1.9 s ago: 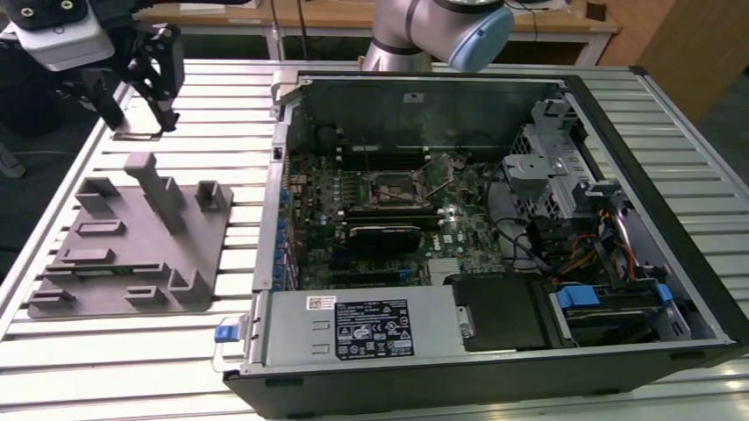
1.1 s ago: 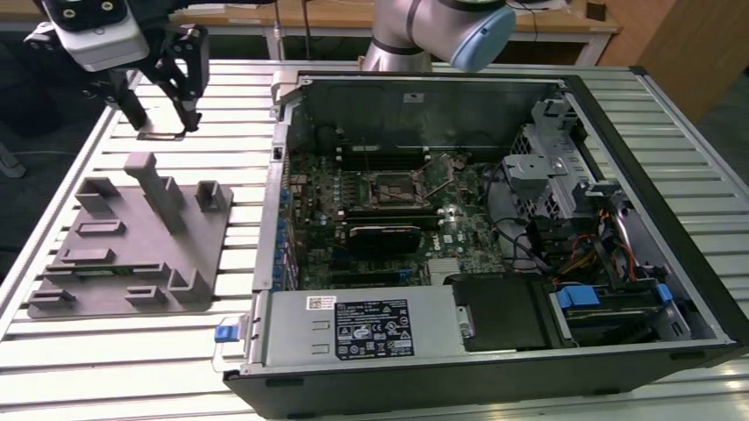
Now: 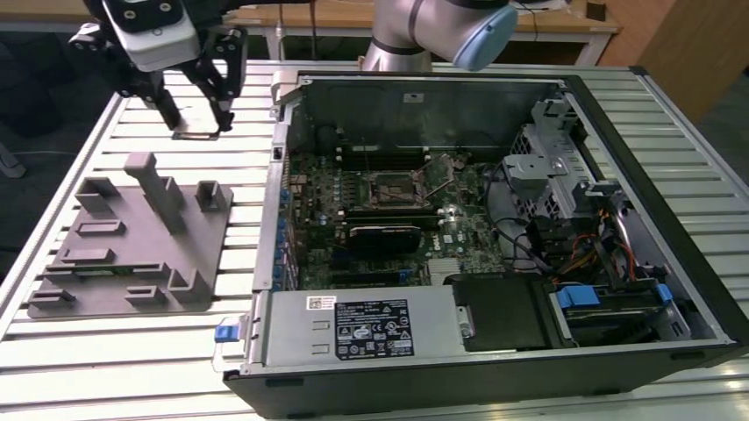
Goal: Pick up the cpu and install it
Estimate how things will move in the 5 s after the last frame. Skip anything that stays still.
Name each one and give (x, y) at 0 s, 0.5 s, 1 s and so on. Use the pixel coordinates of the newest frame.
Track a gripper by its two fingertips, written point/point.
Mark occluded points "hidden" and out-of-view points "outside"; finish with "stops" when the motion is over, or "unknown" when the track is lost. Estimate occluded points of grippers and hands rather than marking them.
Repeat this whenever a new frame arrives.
silver square CPU chip: (199, 123) (215, 123) (231, 123) (247, 123) (262, 122) (277, 122) (292, 122) (306, 122) (321, 122) (335, 122) (348, 122)
gripper: (223, 127)/(179, 127) (238, 127)/(195, 126) (255, 127)/(212, 126) (271, 126)/(228, 126) (285, 126)/(243, 126) (300, 126)/(258, 126) (315, 126)/(272, 126) (329, 126)/(287, 126) (343, 126)/(301, 126) (357, 126)/(315, 125) (371, 125)/(329, 125)

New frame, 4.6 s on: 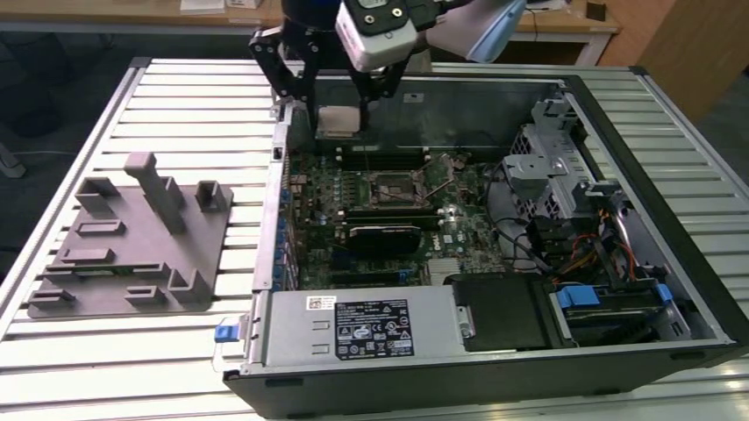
silver square CPU chip: (338, 122) (350, 122) (362, 122) (374, 122) (384, 122) (384, 124) (385, 126) (385, 128) (385, 130) stops
gripper: (360, 126)/(318, 125) (374, 125)/(332, 125) (387, 125)/(346, 125) (398, 125)/(357, 125) (403, 125)/(361, 125) (403, 125)/(361, 125) (403, 129)/(362, 128) (403, 132)/(363, 132) stops

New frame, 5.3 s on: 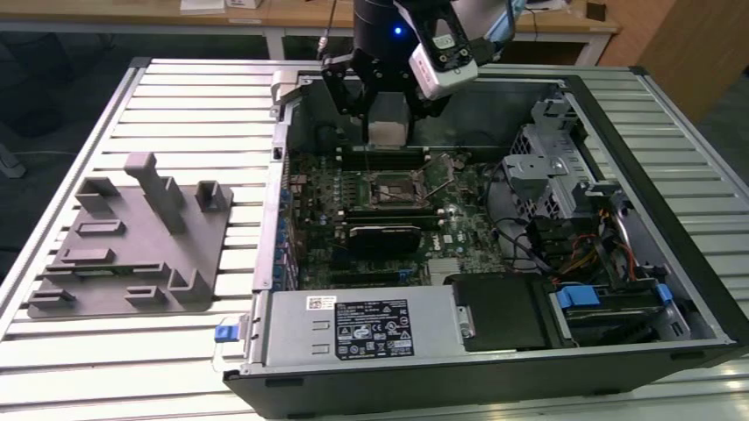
gripper: (404, 140)/(367, 139) (405, 143)/(368, 142) (405, 147)/(369, 146) (406, 148)/(371, 148) (407, 149)/(372, 149) (407, 151)/(372, 150) (407, 152)/(373, 151) (406, 152)/(373, 151) (406, 151)/(373, 151) stops

